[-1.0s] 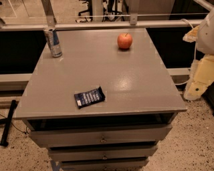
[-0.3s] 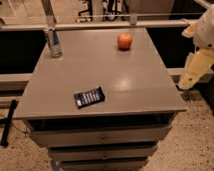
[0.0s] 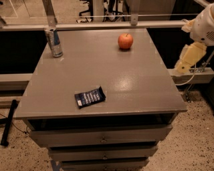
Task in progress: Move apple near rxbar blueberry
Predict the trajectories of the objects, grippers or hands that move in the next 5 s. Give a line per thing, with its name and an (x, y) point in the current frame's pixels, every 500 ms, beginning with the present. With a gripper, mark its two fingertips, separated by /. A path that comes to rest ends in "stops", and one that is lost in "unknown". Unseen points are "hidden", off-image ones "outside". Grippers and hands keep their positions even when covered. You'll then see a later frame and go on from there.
robot gripper with yellow fingers: (176, 73)/(182, 29) (163, 62)/(177, 26) (149, 54)/(169, 28) (147, 54)/(167, 27) (137, 50)/(155, 25) (125, 48)/(140, 25) (118, 49)/(131, 29) (119, 47)/(128, 31) (121, 43)/(126, 34) (122, 46)/(127, 35) (120, 51)/(126, 40)

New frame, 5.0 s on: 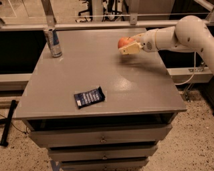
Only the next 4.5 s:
red apple: (126, 45) (124, 52) (123, 60) (121, 69) (119, 79) (118, 80) (118, 81) stops
robot gripper with yellow fingers: (120, 51)/(126, 40) (119, 59)/(125, 45) (119, 68)/(123, 52) (117, 78)/(121, 61) (115, 89)/(118, 70) (115, 91)/(118, 72) (114, 92)/(118, 73) (114, 95)/(118, 73) (115, 103)/(119, 72) (122, 100)/(124, 65)

